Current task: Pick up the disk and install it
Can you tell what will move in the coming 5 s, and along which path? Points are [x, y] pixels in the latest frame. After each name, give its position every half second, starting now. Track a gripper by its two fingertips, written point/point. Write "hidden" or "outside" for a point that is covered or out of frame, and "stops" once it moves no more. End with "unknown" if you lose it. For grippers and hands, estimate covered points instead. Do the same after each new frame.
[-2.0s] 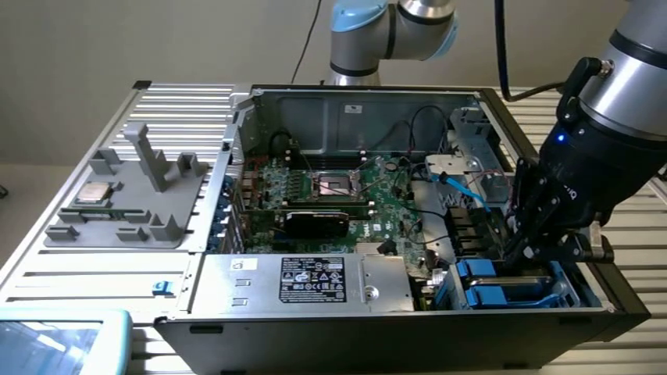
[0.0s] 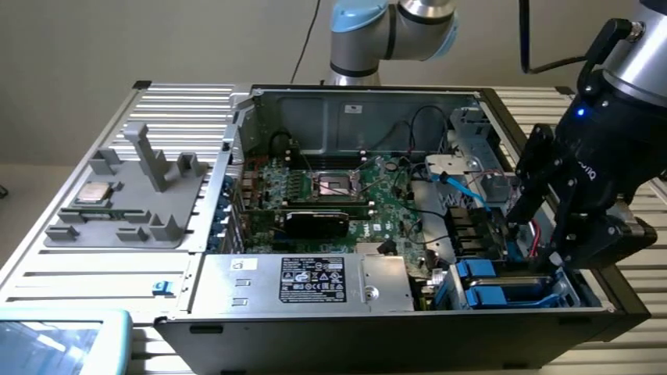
gripper: [538, 265]/[518, 225] [549, 262]/[520, 207] [561, 259]/[523, 191] [562, 260]/[523, 191] [562, 260]/[523, 191] [562, 259]/[523, 191] [558, 258]/[523, 196] [549, 252]/[525, 207] [545, 246]/[526, 216] [540, 238]/[531, 226] [537, 232]/[537, 232]

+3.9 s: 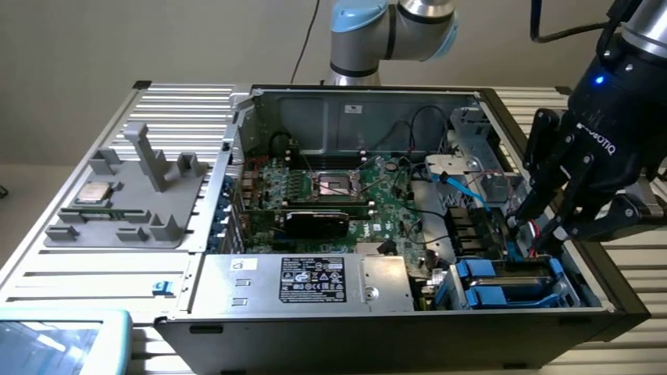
gripper: [545, 246]/[526, 215] [541, 240]/[530, 224] [537, 232]/[536, 232] [538, 233]/[537, 232] [539, 233]/[538, 233] [540, 234]/[540, 233] stops

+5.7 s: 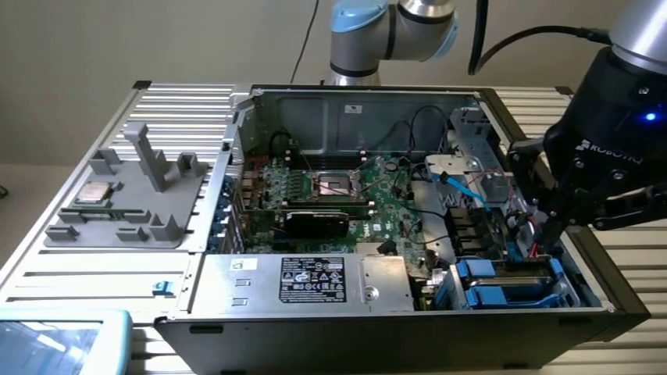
gripper: [543, 239]/[542, 238] [543, 240]/[542, 240] [543, 240]/[542, 240] [543, 241]/[542, 241] [542, 243]/[541, 242] [540, 245]/[539, 245] [537, 249]/[536, 248] [533, 251]/[532, 251] [526, 252]/[526, 252] [522, 255]/[522, 255] [518, 259]/[518, 259]

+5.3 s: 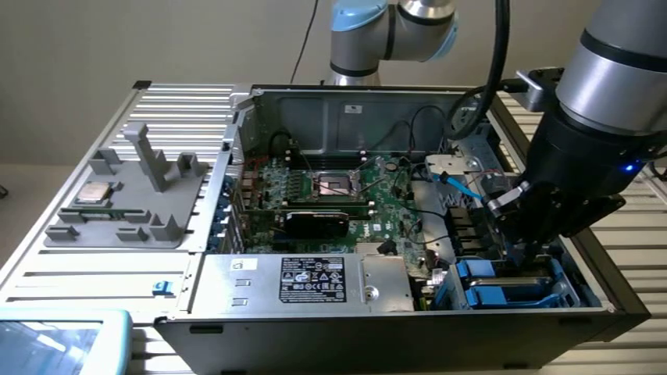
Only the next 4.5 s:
gripper: [517, 260]/[517, 260] [522, 253]/[522, 253] [532, 250]/[532, 250] [539, 252]/[538, 252] [535, 257]/[534, 257] [532, 261]/[532, 261] [531, 261]/[531, 261] [540, 251]/[540, 251] [551, 238]/[550, 238] [558, 230]/[557, 230]

